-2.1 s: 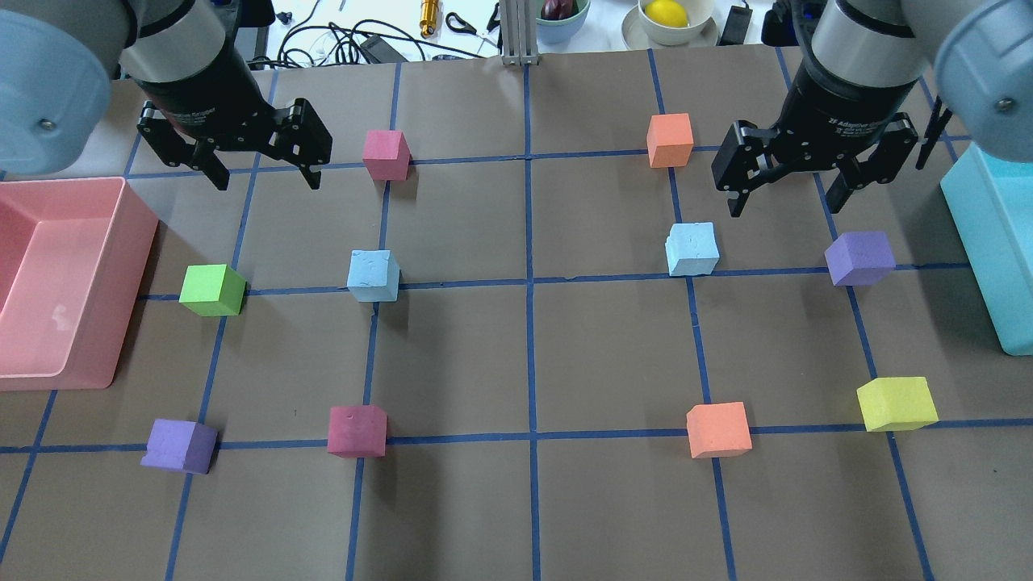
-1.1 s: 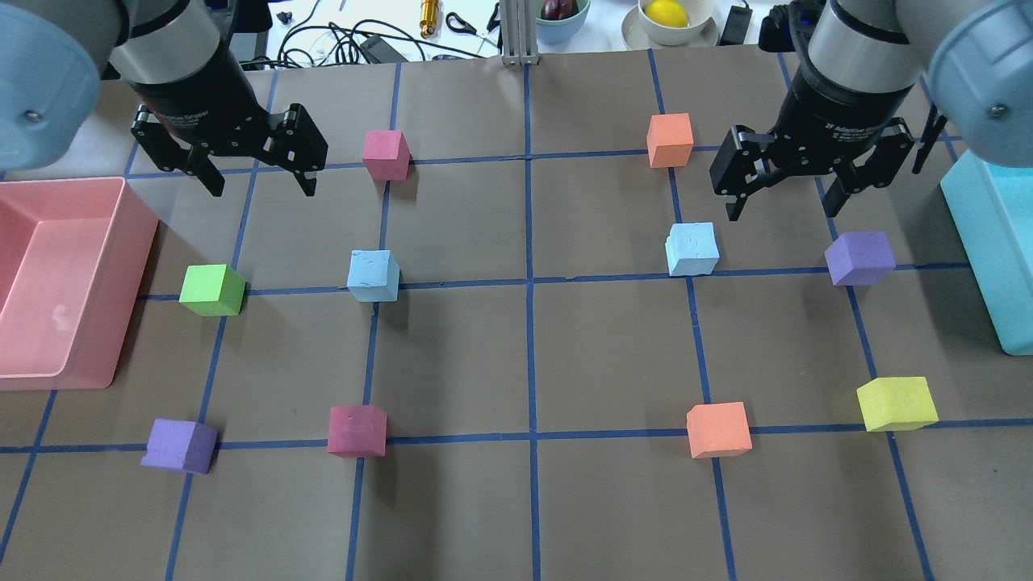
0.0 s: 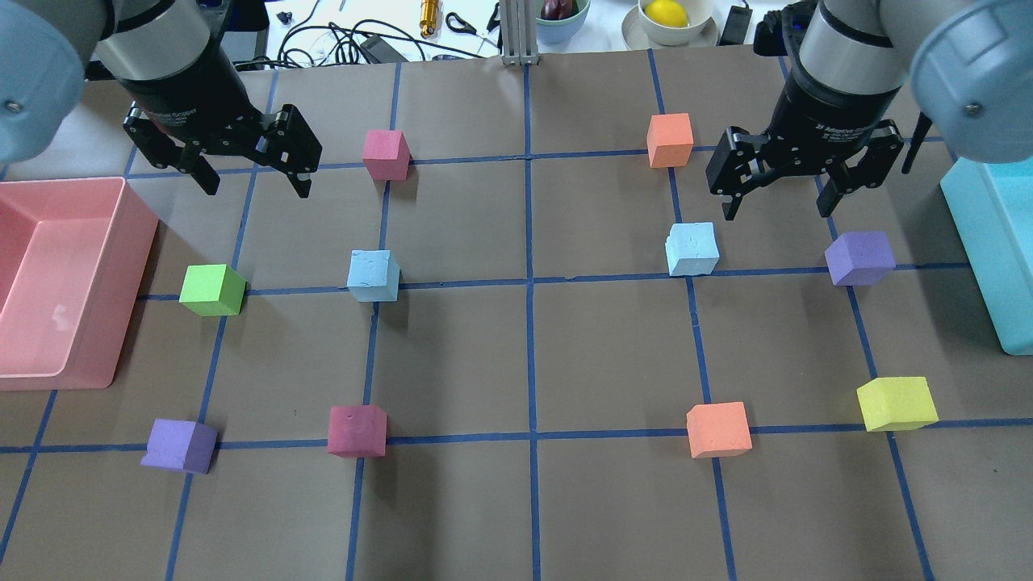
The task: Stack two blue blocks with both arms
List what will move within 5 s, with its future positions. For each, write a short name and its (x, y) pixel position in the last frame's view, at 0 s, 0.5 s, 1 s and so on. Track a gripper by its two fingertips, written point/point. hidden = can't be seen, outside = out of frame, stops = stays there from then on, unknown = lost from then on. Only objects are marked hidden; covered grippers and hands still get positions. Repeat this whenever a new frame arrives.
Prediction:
light blue block: (692, 249) (692, 249) (692, 249) (692, 249) (691, 246) (655, 229) (579, 232) (554, 247) (533, 262) stops
robot's right gripper: (730, 213)/(816, 210) (702, 194)/(773, 192) (679, 201)/(740, 199) (671, 237)/(728, 236) (679, 252)/(716, 251) (640, 222)/(673, 224) (565, 235)/(598, 238) (533, 257)/(564, 259) (520, 268)/(551, 271) (512, 269)/(553, 272) (521, 242)/(579, 248)

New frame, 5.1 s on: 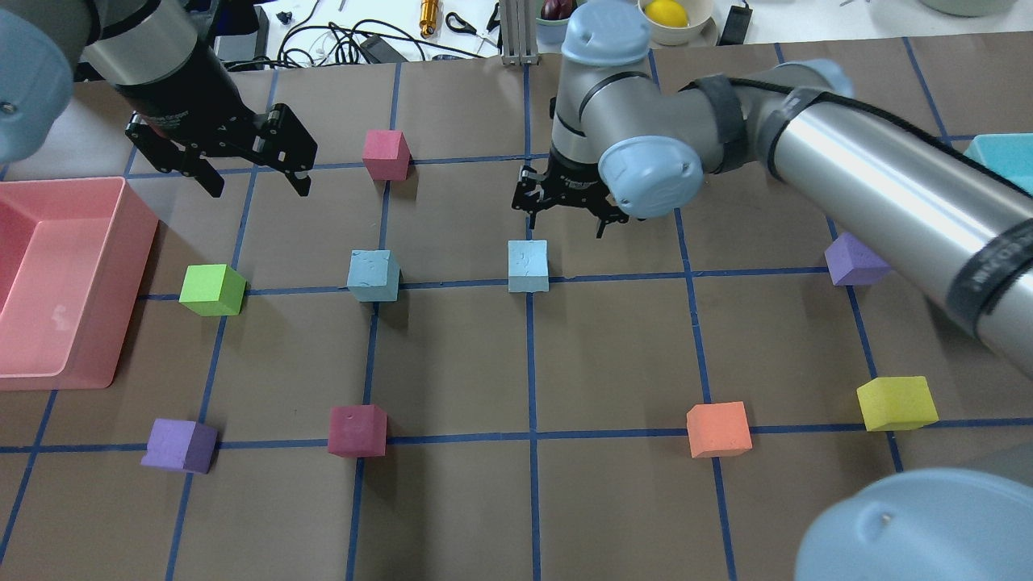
light blue block: (373, 276) (373, 276) (373, 276) (373, 276) (378, 272) (418, 242) (486, 236) (513, 240) (526, 248) stops
robot's left gripper: (224, 192)/(303, 190) (282, 204)/(350, 205) (325, 248)/(383, 249) (341, 276)/(395, 276) (356, 271)/(390, 271) (410, 237)/(444, 237) (468, 233)/(505, 231) (496, 237)/(532, 235) (508, 244)/(543, 243) (509, 253)/(542, 253) (496, 240)/(556, 238)
robot's right gripper: (534, 228)/(594, 236) (628, 187)/(698, 197) (724, 188)/(809, 188) (701, 183)/(787, 189) (718, 180)/(806, 181) stops

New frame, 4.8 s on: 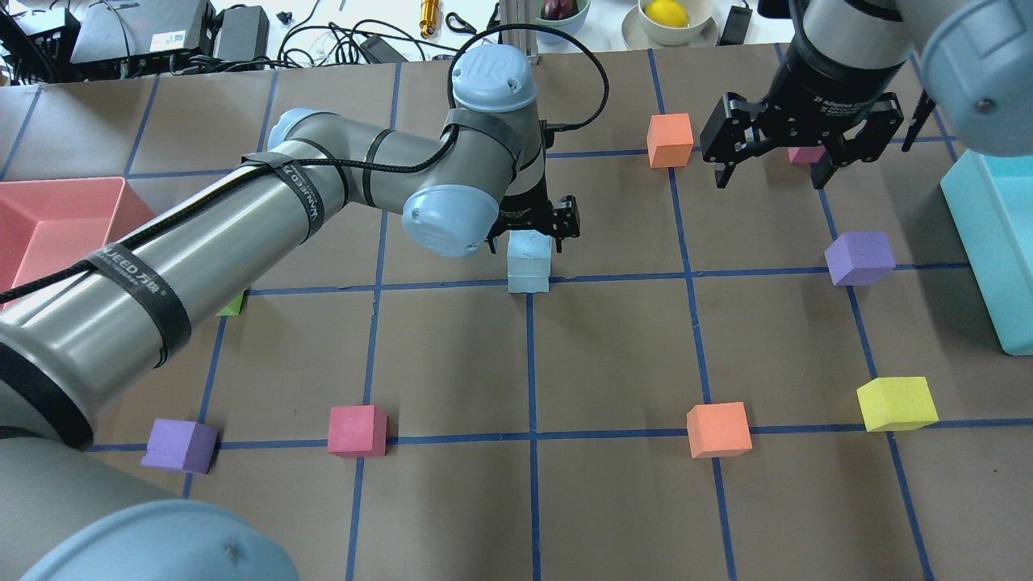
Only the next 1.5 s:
robot's left gripper: (496, 247)/(555, 245) (482, 215)/(546, 212) (328, 154)/(402, 155) (237, 191)/(319, 193)

